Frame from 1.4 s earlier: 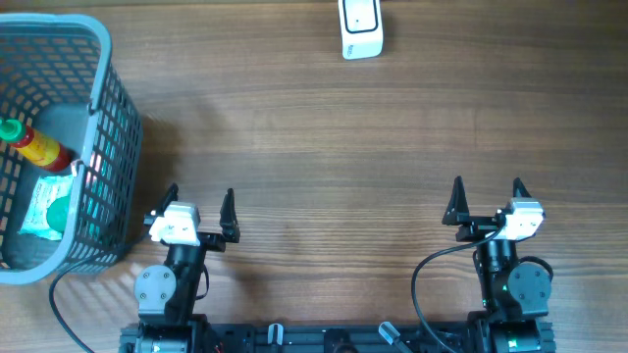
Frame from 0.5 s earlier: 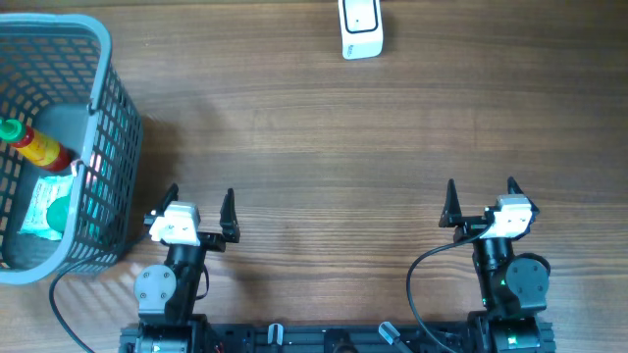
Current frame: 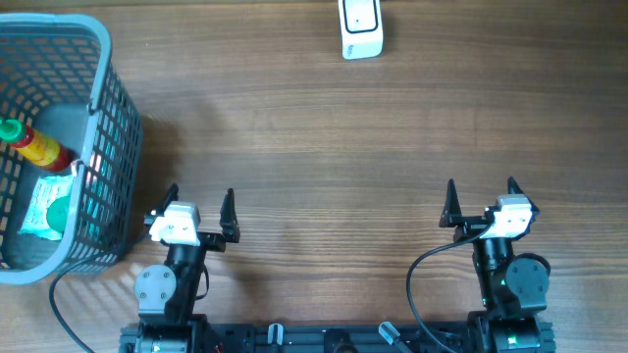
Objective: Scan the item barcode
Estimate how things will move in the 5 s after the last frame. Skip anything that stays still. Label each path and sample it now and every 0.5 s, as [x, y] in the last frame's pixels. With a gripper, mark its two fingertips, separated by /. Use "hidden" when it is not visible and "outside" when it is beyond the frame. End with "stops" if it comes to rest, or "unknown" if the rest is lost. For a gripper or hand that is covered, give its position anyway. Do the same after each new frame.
robot's left gripper: [178, 185]/[230, 190] [178, 185]/[230, 190] [171, 186]/[223, 188] [162, 176]/[216, 178] [128, 140]/[193, 144] [114, 68]/[180, 58] [58, 75]/[114, 39] outside/[1, 121] [59, 221]/[54, 168] [72, 231]/[70, 182] [66, 236]/[65, 189]

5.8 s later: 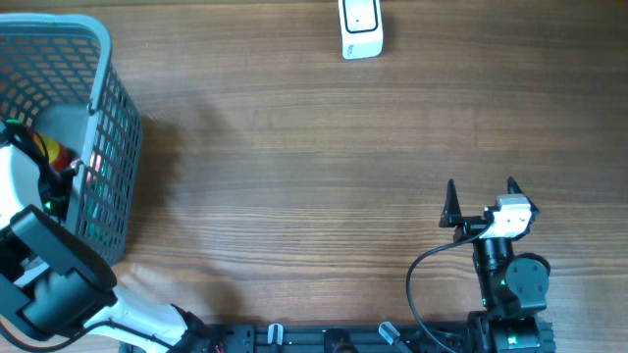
green-lidded jar: hidden hidden [41, 194] [82, 158] [133, 113] [198, 83] [283, 126] [306, 151] [309, 155] [317, 156] [324, 153]
robot's left gripper: [82, 243]/[83, 200] [83, 237]/[83, 209] [53, 217]/[54, 186] [19, 178]/[14, 140] [42, 122]/[40, 79] [188, 102]/[208, 70] [276, 136]/[301, 118] [290, 158]/[316, 146] [294, 162]/[321, 151] [301, 164]/[329, 153] [309, 160]/[343, 148]

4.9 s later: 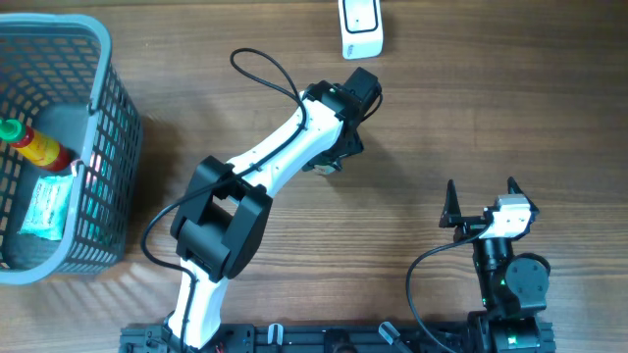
red sauce bottle with yellow label: [37, 146] [37, 146] [37, 146] [37, 146] [37, 146] [37, 146] [37, 146] [39, 150] [24, 141] [19, 114] [107, 65]
robot's left gripper: [310, 159]/[343, 148] [293, 140]/[339, 127] [204, 80]/[256, 49] [5, 118]/[32, 52] outside [7, 155]/[16, 105] [16, 162]/[24, 116] [20, 150]/[23, 133] outside/[0, 124] outside [79, 74]/[91, 48]

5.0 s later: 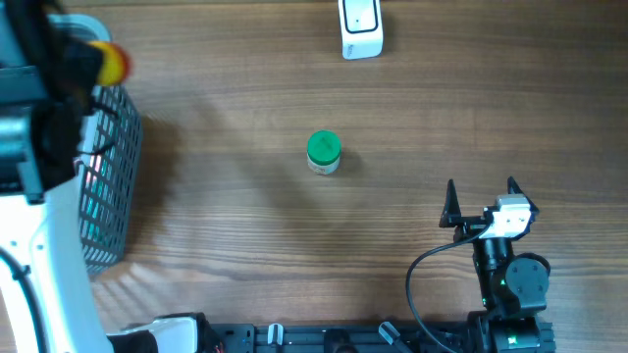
red sauce bottle with yellow label: [100, 63] [201, 93] [238, 104] [271, 113] [299, 122] stops
robot's left gripper: [67, 74]/[78, 48] [183, 88]/[202, 71] [266, 101]/[284, 91] [286, 106]/[304, 97] [287, 116]/[317, 101] [282, 121]/[324, 101] [245, 81]/[294, 50] [160, 64]/[211, 16] [39, 90]/[74, 22] outside [3, 166]/[8, 101]

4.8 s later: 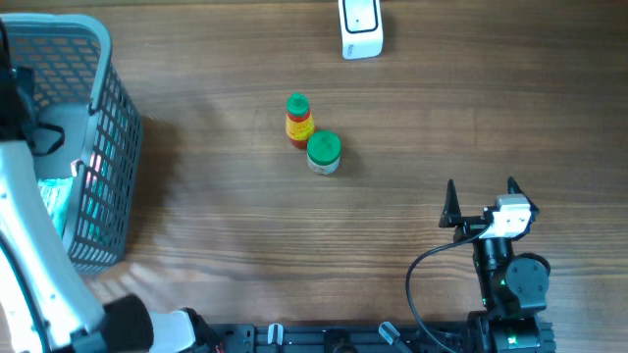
small pink and white box: [87, 168] [87, 168] [87, 168] [87, 168] [87, 168] hidden hidden [71, 144] [52, 121] [108, 98] [245, 100]
robot's left gripper: outside/[3, 95] [20, 168]/[18, 109] [21, 188]/outside [52, 176]/[42, 133] [88, 176]/[85, 137] [101, 183]/[96, 145] [103, 184]/[101, 163] [66, 163]/[60, 138] [44, 143]/[34, 111] [91, 113]/[87, 81] [225, 122]/[240, 97]

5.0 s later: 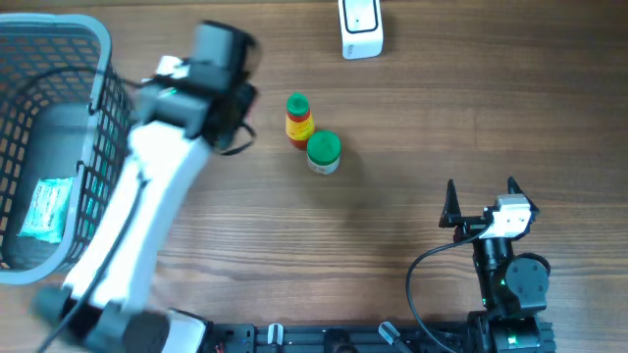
red sauce bottle with yellow label: [299, 122] hidden hidden [314, 101] stops
small pink and white box: [245, 100] hidden hidden [296, 139] stops
robot's left gripper: [225, 122]/[240, 97] [287, 142]/[304, 125] [288, 149]/[313, 123] [273, 152]/[305, 119] [182, 98]/[205, 45] [24, 106]/[2, 38] [11, 187]/outside [44, 221]/outside [71, 227]/[36, 204] [66, 218]/[54, 211] [55, 207]/[55, 207]

